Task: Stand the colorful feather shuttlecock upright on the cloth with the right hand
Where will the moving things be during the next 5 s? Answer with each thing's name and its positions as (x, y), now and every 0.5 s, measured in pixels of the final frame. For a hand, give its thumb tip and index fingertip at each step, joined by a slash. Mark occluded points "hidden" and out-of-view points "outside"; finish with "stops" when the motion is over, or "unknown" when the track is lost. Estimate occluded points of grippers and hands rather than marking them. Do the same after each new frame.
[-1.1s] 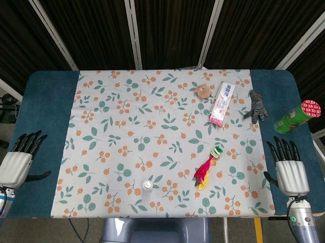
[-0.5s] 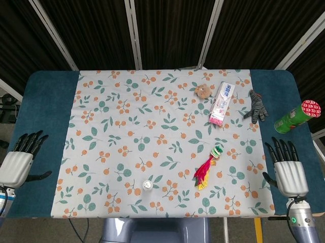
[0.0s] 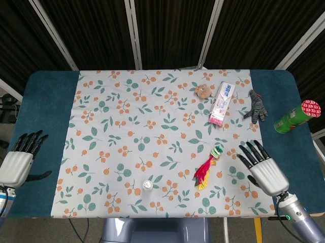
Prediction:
right robot hand: (248, 176)/(237, 155) (224, 182)/(212, 168) (212, 182)/(202, 170) (209, 181)/(201, 170) (208, 181)/(201, 171) (207, 181)/(201, 172) (206, 180)/(200, 171) (204, 181)/(197, 172) (201, 182)/(194, 174) (200, 180)/(196, 174) (202, 171)/(199, 164)

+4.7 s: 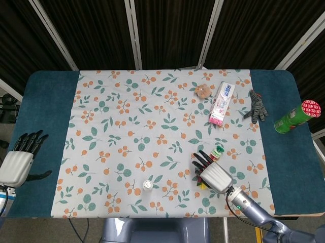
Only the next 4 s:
colorful feather shuttlecock: (209, 167) (212, 159) (214, 153) (217, 151) (220, 149) (224, 148) (229, 147) (232, 147) (234, 146)
right robot hand: (200, 179)/(196, 172) (204, 166)/(201, 158) (212, 153)/(211, 148) (217, 149)/(217, 144) (222, 146)/(222, 141) (228, 144)/(227, 137) (237, 143)/(233, 127) (249, 144)/(246, 121) (258, 147)/(257, 123)

